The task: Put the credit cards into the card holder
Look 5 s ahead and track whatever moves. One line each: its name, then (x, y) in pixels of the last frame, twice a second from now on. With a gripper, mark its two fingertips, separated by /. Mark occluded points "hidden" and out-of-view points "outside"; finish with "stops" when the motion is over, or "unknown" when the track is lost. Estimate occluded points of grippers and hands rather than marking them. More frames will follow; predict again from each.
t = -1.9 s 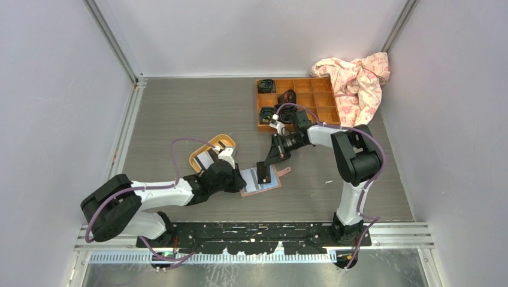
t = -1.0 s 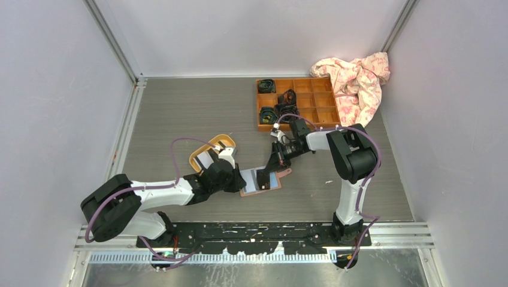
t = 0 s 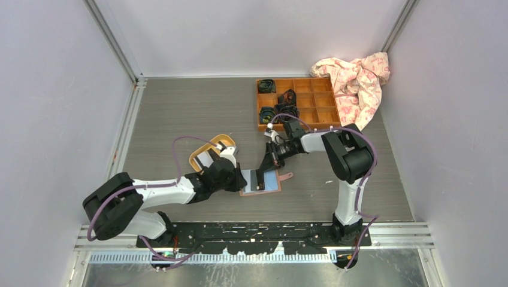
robot's left gripper: (245, 182)/(247, 182) (245, 182)/(249, 183) (269, 181)/(274, 183) (270, 183)/(273, 184) (265, 184)/(268, 186) (256, 182)/(260, 184) (252, 182)/(257, 184) (231, 181)/(245, 187) (221, 179)/(239, 181) (226, 185)/(240, 184) (234, 183)/(244, 181)
robot's right gripper: (258, 172)/(258, 172) (256, 173)/(256, 174) (256, 174)/(256, 174) (256, 174)/(256, 174) (256, 174)/(257, 174) (256, 174)/(258, 175) (257, 173)/(261, 173) (263, 167)/(266, 164) (273, 181)/(273, 177) (271, 190)/(270, 188) (272, 191)/(272, 189)

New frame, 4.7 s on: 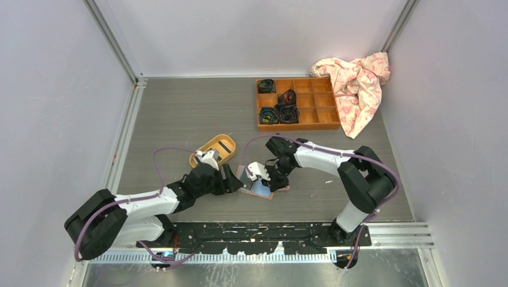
brown leather card holder: (256, 182) (259, 181) (261, 180) (266, 183) hidden (271, 186) (272, 186) (271, 187) (270, 187) (276, 184) (284, 179)
robot's left gripper: (230, 185)/(242, 183) (237, 181)/(244, 180) (246, 181)/(250, 180) (251, 184)/(254, 184) (254, 186)/(257, 187) (259, 192)/(270, 199) (267, 198)/(280, 207) (258, 192)/(267, 197) (250, 189)/(260, 192) (259, 192)/(265, 192) (276, 190)/(278, 189)
robot's right gripper: (271, 191)/(271, 189) (273, 191)/(272, 190) (273, 191)/(273, 189) (273, 185)/(272, 181) (280, 158)/(282, 155) (279, 159)/(282, 157) (277, 163)/(278, 161) (270, 179)/(271, 176) (277, 182)/(277, 179) (279, 181)/(279, 178) (286, 166)/(292, 159)

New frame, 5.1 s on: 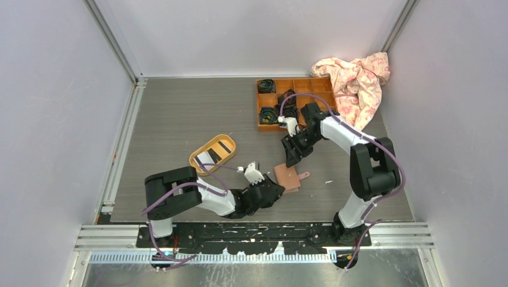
brown leather card holder: (287, 178) (287, 179) (281, 191) (277, 196) (277, 196) (277, 196) (278, 197) (279, 197) (279, 197) (279, 196) (280, 191)
robot's left gripper: (281, 189)/(283, 188) (281, 189)/(285, 188) (257, 191)/(265, 196) (244, 197)/(250, 205) (252, 189)/(262, 196) (261, 191)/(267, 195) (266, 193)/(270, 195) (268, 193)/(270, 194) (268, 193)/(270, 194) (267, 193)/(270, 194) (267, 188)/(269, 189)
robot's right gripper: (288, 166)/(295, 161) (290, 170)/(293, 168) (281, 181)/(282, 180) (272, 180)/(269, 172) (286, 176)/(288, 156) (284, 175)/(291, 169) (287, 177)/(289, 175) (285, 177)/(286, 177) (286, 178)/(287, 177) (286, 179)/(286, 179) (284, 173)/(284, 173)

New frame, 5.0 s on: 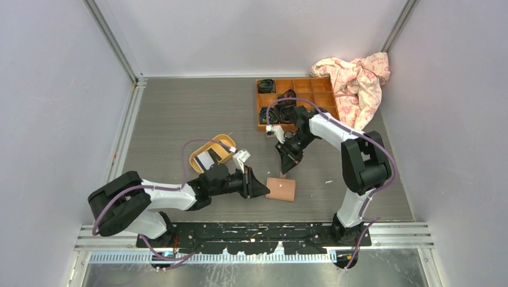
robot's left gripper: (268, 189)/(270, 190) (274, 194)/(274, 194) (274, 192)/(274, 192) (274, 192)/(274, 192) (273, 192)/(273, 192) (273, 192)/(273, 192) (271, 192)/(271, 192) (267, 190)/(267, 190) (258, 190)/(259, 190) (252, 191)/(252, 192) (241, 189)/(246, 190)
robot's right gripper: (283, 173)/(283, 173) (282, 179)/(282, 179) (282, 182)/(282, 182) (283, 183)/(283, 183) (282, 185)/(282, 185) (283, 186)/(282, 186) (283, 187)/(283, 187) (284, 188)/(284, 188) (284, 189)/(284, 189) (283, 189)/(283, 183) (288, 175)/(294, 153)

